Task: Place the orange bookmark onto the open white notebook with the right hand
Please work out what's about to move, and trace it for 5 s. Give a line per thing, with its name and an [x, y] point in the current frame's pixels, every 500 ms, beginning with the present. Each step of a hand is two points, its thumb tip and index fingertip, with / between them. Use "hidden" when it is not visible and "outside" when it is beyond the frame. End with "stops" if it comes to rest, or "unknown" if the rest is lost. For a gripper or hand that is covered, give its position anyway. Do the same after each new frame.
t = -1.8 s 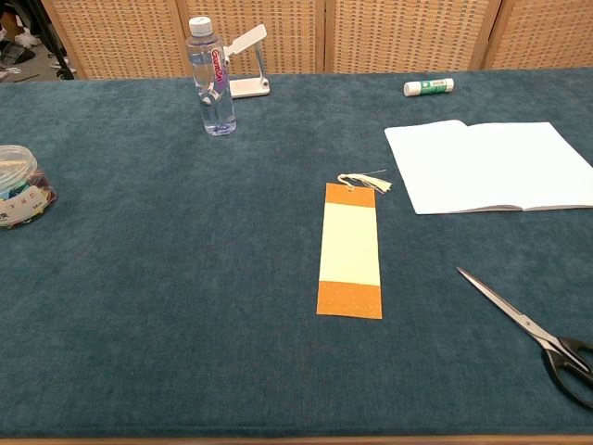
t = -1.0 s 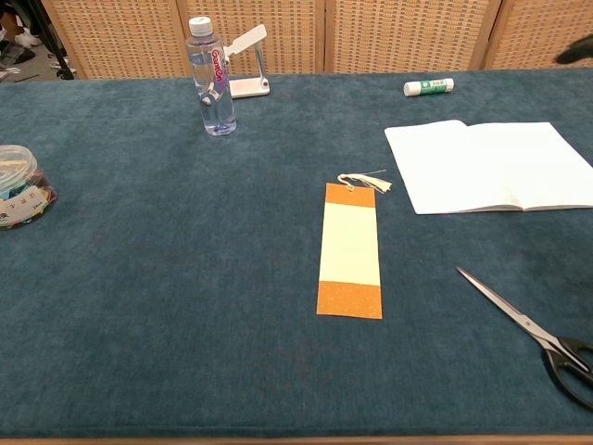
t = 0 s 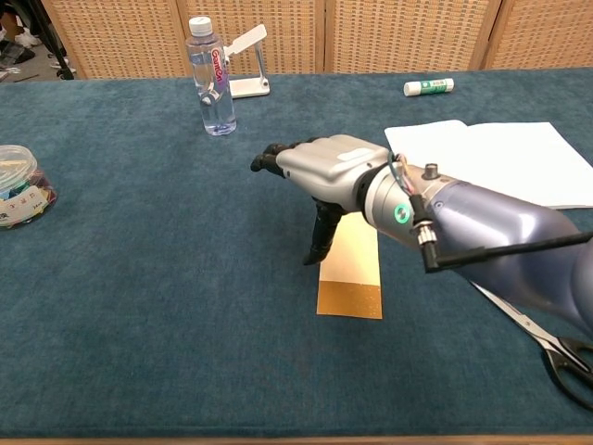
orange bookmark with tassel: [350, 248] [354, 248] [365, 247] [401, 238] [418, 234] [421, 234] [421, 234] [421, 234] [421, 234] [420, 236] [415, 233]
right robot hand: [307, 261]/[253, 168] [319, 284]/[264, 195] [343, 301]/[286, 218] [400, 284]/[345, 208] [421, 278]/[374, 192] [419, 276]/[386, 181] [415, 270]/[400, 179] [421, 267]/[418, 200] [439, 277]/[440, 217] [438, 281]/[442, 224] [432, 279]/[435, 221]

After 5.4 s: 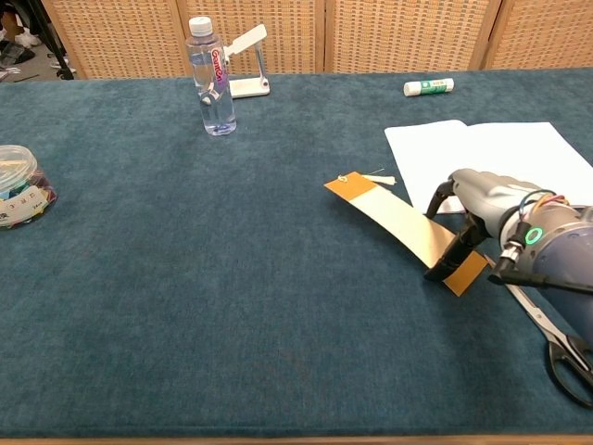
orange bookmark with tassel: [410, 229] [397, 227] [424, 110] [492, 38] [531, 75] [535, 123] [519, 140] [510, 148] stops
right robot hand: [427, 276]/[429, 217] [406, 260]/[415, 212] [426, 144]/[445, 97] [491, 73]/[520, 28] [534, 105]/[561, 58] [545, 150]/[567, 89] [525, 164]/[556, 89] [521, 155]/[536, 96] [547, 143]/[522, 129] [566, 165]/[532, 153] [564, 180]/[530, 167]

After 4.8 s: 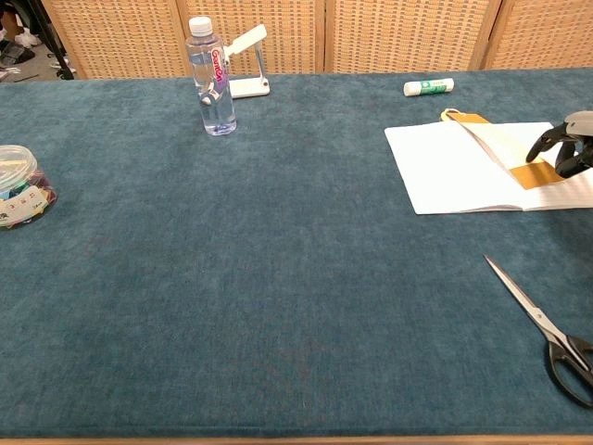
orange bookmark with tassel: [511, 148] [507, 155] [509, 159] [506, 164] [503, 159] [505, 159] [505, 159] [506, 159] [514, 161] [525, 162] [530, 164]
right robot hand: [562, 172]/[528, 160] [565, 192]/[532, 177] [559, 200]/[532, 183] [549, 207]/[526, 188] [547, 194]/[523, 177] [522, 143]/[489, 125] [505, 126]/[469, 117] [506, 142]/[474, 133] [513, 150]/[483, 139] [522, 156]/[495, 142] [521, 160]/[500, 143]

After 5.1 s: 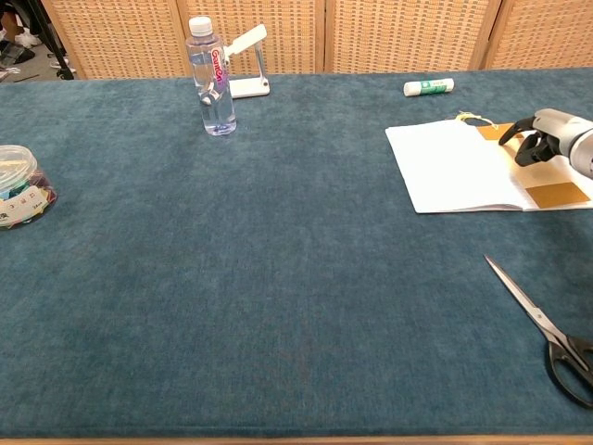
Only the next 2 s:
orange bookmark with tassel: [531, 164] [526, 164] [522, 165] [519, 165] [518, 164]
right robot hand: [521, 161]/[500, 144] [511, 161]/[495, 144] [502, 161]/[487, 142] [494, 160]/[480, 142] [492, 146]/[476, 127]

